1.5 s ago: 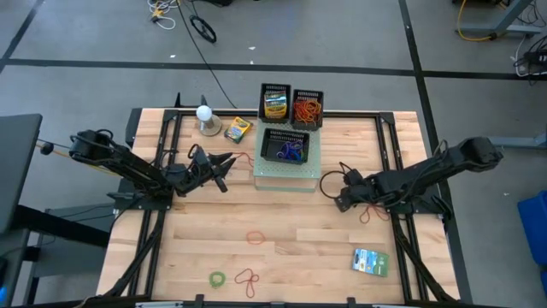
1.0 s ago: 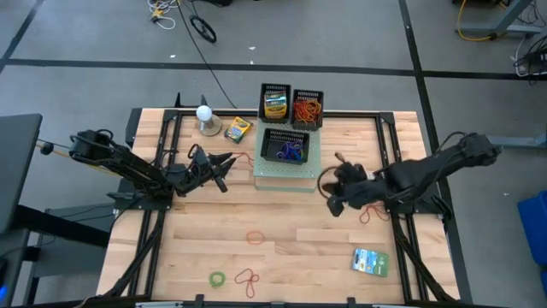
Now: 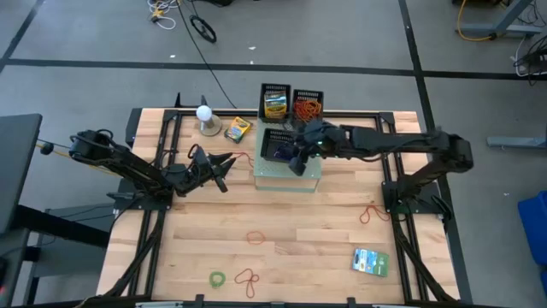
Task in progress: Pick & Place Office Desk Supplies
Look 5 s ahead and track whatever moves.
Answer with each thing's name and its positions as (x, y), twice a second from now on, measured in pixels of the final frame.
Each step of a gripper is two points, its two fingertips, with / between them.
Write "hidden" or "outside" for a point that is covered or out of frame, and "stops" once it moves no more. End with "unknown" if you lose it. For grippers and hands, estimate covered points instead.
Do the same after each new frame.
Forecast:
robot's left gripper: (233, 154)/(236, 158) (233, 153)/(236, 158) (235, 157)/(238, 162) (238, 163)/(240, 168) (239, 165)/(241, 170) (240, 168)/(242, 173) stops
robot's right gripper: (285, 149)/(288, 142) (308, 194)/(308, 193) (342, 217)/(343, 216) (358, 220)/(361, 217) (360, 219)/(362, 217) (355, 221)/(355, 220) (328, 225)/(328, 224) (342, 220)/(344, 217) (343, 223)/(347, 216) (344, 224)/(346, 217) (340, 223)/(340, 223)

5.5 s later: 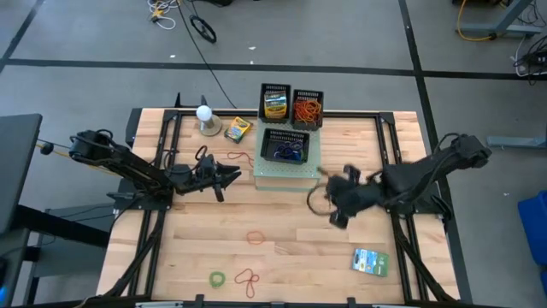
red rubber band: hidden (327, 114) (314, 112) (306, 111) stops
robot's left gripper: (240, 168)/(242, 173) (240, 168)/(242, 173) (240, 168)/(242, 173) (240, 168)/(242, 173) (240, 168)/(242, 173) (240, 169)/(242, 174) (240, 169)/(242, 173) (240, 168)/(241, 172) (240, 168)/(242, 173) (248, 178)/(249, 183) (247, 193)/(247, 199)
robot's right gripper: (326, 200)/(326, 200) (319, 105)/(319, 105) (307, 89)/(308, 89) (304, 98)/(307, 95) (321, 96)/(324, 93) (335, 102)/(335, 102) (331, 113)/(331, 113) (324, 109)/(324, 109) (320, 105)/(321, 105) (337, 122)/(337, 122) (345, 193)/(345, 193)

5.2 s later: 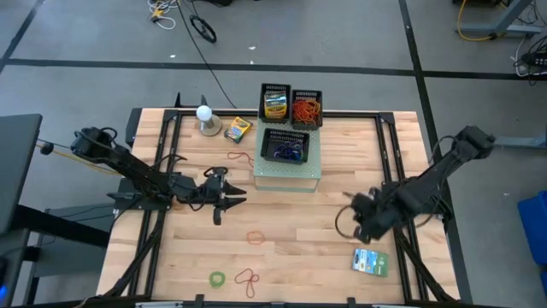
battery pack with blue-green back: (370, 262) (370, 262) (353, 256) (329, 247) (326, 241) (324, 235) (324, 235) (323, 235) (323, 235) (321, 233) (317, 231)
robot's left gripper: (247, 193)/(247, 199) (247, 193)/(246, 200) (247, 193)/(247, 199) (247, 193)/(247, 199) (247, 192)/(247, 199) (246, 193)/(247, 199) (246, 193)/(246, 200) (246, 193)/(246, 199) (246, 193)/(246, 200) (246, 193)/(246, 199) (260, 207)/(259, 214)
robot's right gripper: (352, 217)/(353, 215) (387, 259)/(387, 258) (369, 261)/(369, 260) (353, 260)/(353, 259) (343, 239)/(343, 238) (335, 253)/(337, 244) (332, 257)/(334, 244) (328, 251)/(327, 238) (327, 247)/(325, 239) (321, 242)/(321, 242) (315, 240)/(315, 240)

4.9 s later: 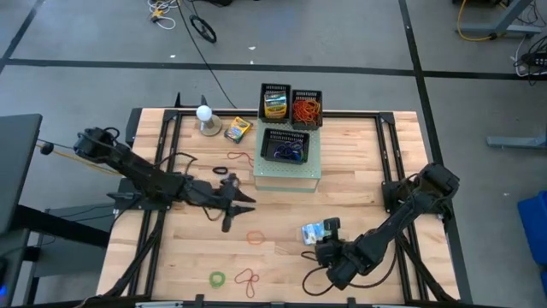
battery pack with blue-green back: (319, 232) (308, 230) (302, 229) (297, 228) (285, 225) (247, 214) hidden hidden hidden hidden hidden
robot's left gripper: (255, 202)/(255, 209) (281, 226)/(279, 234) (292, 224)/(286, 241) (294, 226)/(291, 237) (287, 224)/(285, 230) (248, 209)/(247, 215) (241, 191)/(241, 197) (242, 196)/(242, 202) (246, 195)/(246, 208) stops
robot's right gripper: (317, 241)/(317, 241) (306, 238)/(306, 238) (301, 237)/(301, 237) (299, 236)/(299, 236) (300, 237)/(301, 230) (318, 229)/(318, 228) (316, 224)/(316, 224) stops

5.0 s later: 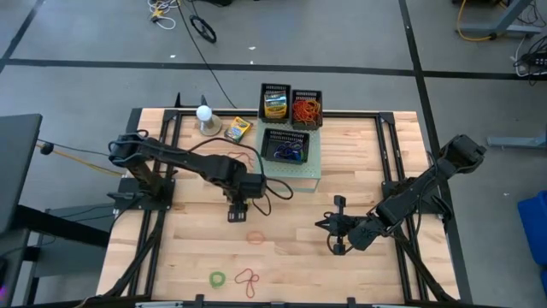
battery pack with blue-green back: hidden hidden hidden hidden hidden (248, 93) (262, 74) (269, 77) stops
robot's left gripper: (244, 196)/(244, 209) (241, 191)/(241, 206) (246, 195)/(244, 208) (242, 199)/(241, 206) (235, 161)/(236, 167) (236, 77)/(239, 83) (260, 71)/(262, 76) (263, 73)/(264, 79) stops
robot's right gripper: (315, 224)/(315, 224) (315, 224)/(315, 224) (315, 224)/(315, 224) (315, 224)/(315, 224) (315, 224)/(315, 224) (314, 222)/(314, 222) (313, 223)/(313, 222) (311, 150)/(311, 150) (292, 89)/(294, 81) (271, 85)/(273, 71) (270, 83)/(271, 76)

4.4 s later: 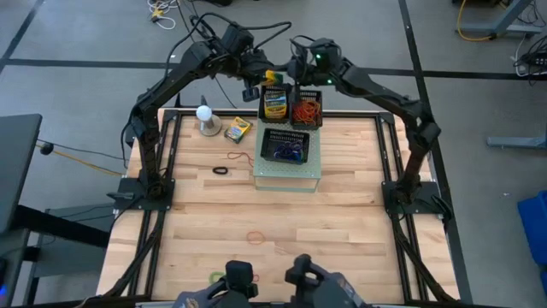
battery pack with blue-green back: (271, 79) (269, 79) (267, 80) (266, 80) (268, 78) (270, 77) (273, 86) (274, 91) (274, 93) stops
robot's left gripper: (265, 73)/(266, 79) (265, 74)/(266, 80) (263, 61)/(265, 75) (259, 59)/(260, 76) (265, 66)/(265, 82) (265, 73)/(265, 78) (269, 81)/(269, 87) (271, 88)/(271, 93) (272, 89)/(271, 96) (272, 87)/(271, 97) (262, 77)/(262, 85)
robot's right gripper: (274, 84)/(277, 70) (270, 83)/(271, 76) (273, 80)/(274, 74) (274, 83)/(274, 77) (277, 80)/(277, 75) (277, 80)/(277, 74) (286, 79)/(289, 68) (287, 83)/(289, 74) (285, 85)/(286, 82) (286, 86)/(286, 83) (289, 81)/(290, 78)

